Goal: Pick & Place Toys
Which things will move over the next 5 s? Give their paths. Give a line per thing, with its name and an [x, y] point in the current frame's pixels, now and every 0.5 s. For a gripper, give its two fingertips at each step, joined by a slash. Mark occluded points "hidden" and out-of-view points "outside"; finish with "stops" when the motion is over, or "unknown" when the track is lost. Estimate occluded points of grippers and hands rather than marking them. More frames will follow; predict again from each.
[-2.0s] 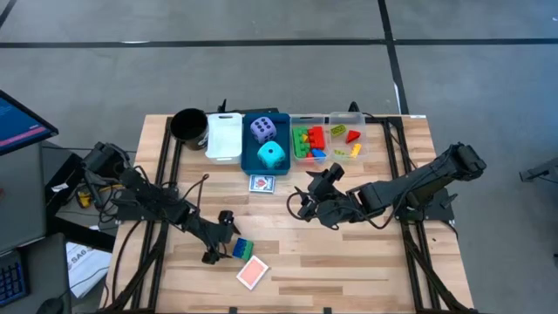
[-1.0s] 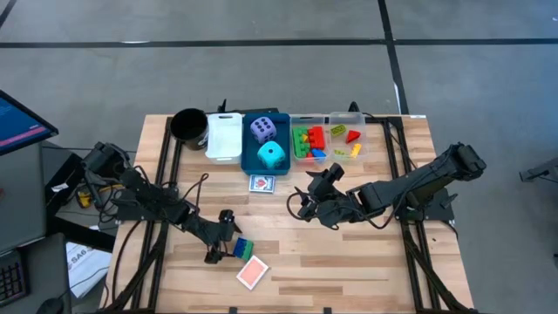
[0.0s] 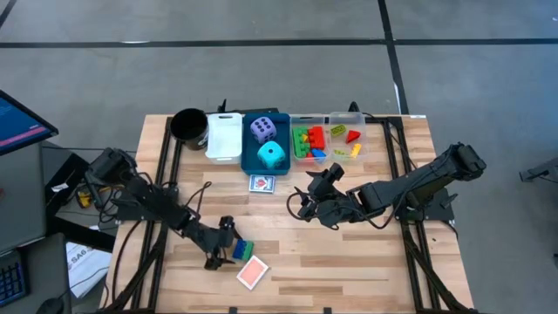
blue toy brick: [240, 248] [240, 249] [239, 246] [237, 243] [243, 220] [251, 202] [258, 204] [265, 207] [265, 208] [265, 208] [268, 201]
robot's left gripper: [241, 241]/[235, 263] [243, 243]/[237, 265] [241, 244]/[237, 261] [241, 241]/[237, 258] [249, 192]/[249, 209] [255, 196]/[249, 209] [266, 201]/[258, 214] [273, 202]/[264, 215] [273, 202]/[264, 215] [273, 202]/[264, 214] [259, 187]/[247, 201]
robot's right gripper: [295, 187]/[306, 173] [295, 188]/[305, 173] [295, 188]/[305, 174] [294, 188]/[305, 174] [295, 189]/[304, 174] [279, 208]/[279, 190] [270, 221]/[268, 202] [263, 226]/[260, 207] [261, 220]/[259, 205] [261, 216]/[260, 209] [264, 210]/[263, 203]

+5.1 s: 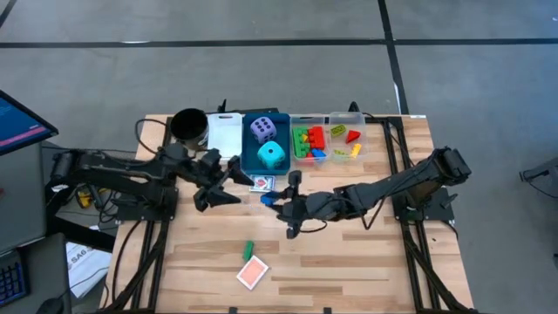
blue toy brick: [269, 200] [316, 154] hidden hidden hidden [340, 141] stops
robot's left gripper: [255, 183]/[243, 198] [247, 176]/[237, 190] [247, 181]/[239, 194] [247, 181]/[239, 195] [247, 181]/[239, 196] [256, 210]/[246, 228] [260, 227]/[253, 245] [257, 240]/[243, 253] [256, 241]/[241, 252] [257, 242]/[244, 251] [247, 248]/[236, 255]
robot's right gripper: [266, 205]/[266, 199] [311, 160]/[314, 155] [343, 140]/[348, 136] [337, 139]/[342, 136] [330, 143]/[342, 135] [301, 190]/[310, 176] [300, 207]/[306, 190] stops

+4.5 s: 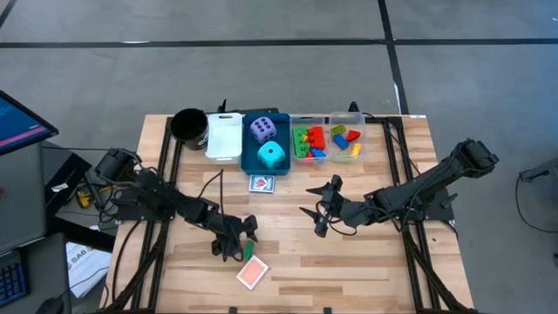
green toy brick: [248, 250] [243, 252] [243, 256] [255, 236] [258, 214] [261, 210] [264, 212] [265, 212] [269, 213] [277, 217] [280, 217]
robot's left gripper: [257, 242]/[244, 251] [247, 248]/[236, 255] [242, 249]/[238, 254] [252, 238]/[249, 243] [257, 208]/[255, 214] [259, 210]/[257, 215] [263, 215]/[261, 220] [264, 215]/[262, 220] [269, 215]/[266, 220] [278, 222]/[275, 226] [279, 220]/[276, 225]
robot's right gripper: [300, 208]/[306, 191] [300, 208]/[306, 192] [298, 212]/[304, 196] [291, 213]/[297, 195] [284, 215]/[287, 196] [282, 219]/[283, 200] [281, 226]/[278, 206] [279, 228]/[275, 207] [277, 224]/[274, 203] [279, 229]/[274, 208] [279, 229]/[274, 208]

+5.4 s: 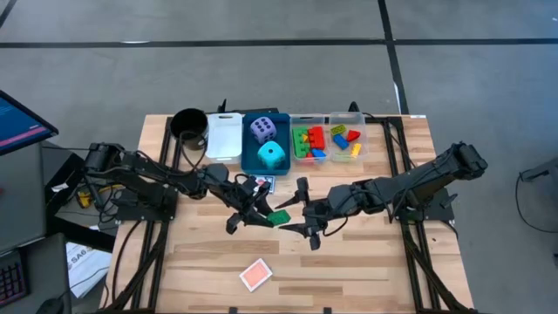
green toy brick: [278, 217] [278, 217] [277, 215] [277, 211] [277, 207] hidden hidden hidden hidden hidden [334, 142]
robot's left gripper: [278, 220]/[275, 225] [279, 217]/[275, 222] [279, 216]/[275, 221] [279, 212]/[273, 219] [274, 186]/[267, 200] [247, 160]/[241, 176] [234, 164]/[228, 178] [237, 174]/[232, 186] [237, 178]/[231, 190] [245, 182]/[238, 199] [253, 180]/[252, 196]
robot's right gripper: [279, 228]/[275, 210] [278, 224]/[276, 216] [277, 221]/[277, 220] [276, 219]/[276, 219] [276, 213]/[276, 213] [302, 171]/[302, 171] [341, 142]/[341, 142] [339, 137]/[339, 137] [335, 144]/[341, 139] [312, 172]/[320, 159] [289, 189]/[295, 174]

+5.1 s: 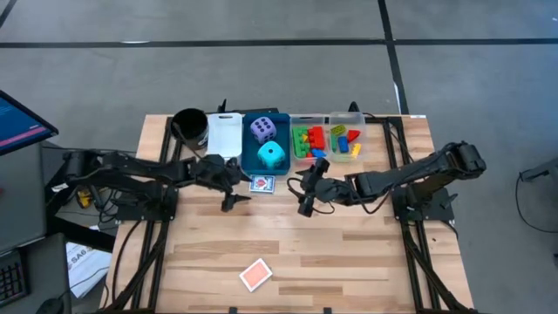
blue playing card box: [262, 184] [262, 184] [264, 185] [268, 186] [268, 186] [268, 186] [268, 186] [268, 186] [268, 186] [269, 189] [274, 201]
robot's left gripper: [252, 182]/[252, 198] [249, 180]/[248, 196] [252, 183]/[251, 199] [253, 189]/[253, 205] [255, 178]/[257, 194] [256, 179]/[257, 198] [256, 175]/[258, 194] [258, 177]/[259, 196] [259, 177]/[261, 195] [258, 183]/[259, 201] [261, 196]/[260, 215]

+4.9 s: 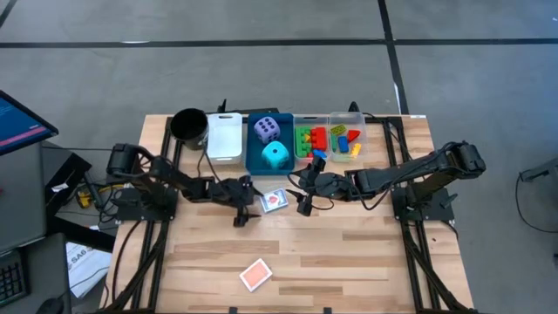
blue playing card box: [274, 201] [274, 201] [274, 201] [274, 201] [273, 199] [272, 198] [273, 198] [276, 201] [260, 168] [238, 142] [220, 122]
robot's left gripper: [261, 198]/[259, 217] [262, 189]/[265, 208] [259, 191]/[265, 210] [264, 196]/[270, 215] [264, 191]/[271, 209] [262, 190]/[269, 208] [262, 194]/[269, 211] [266, 196]/[271, 211] [258, 170]/[267, 185] [217, 137]/[231, 147] [208, 124]/[223, 132]

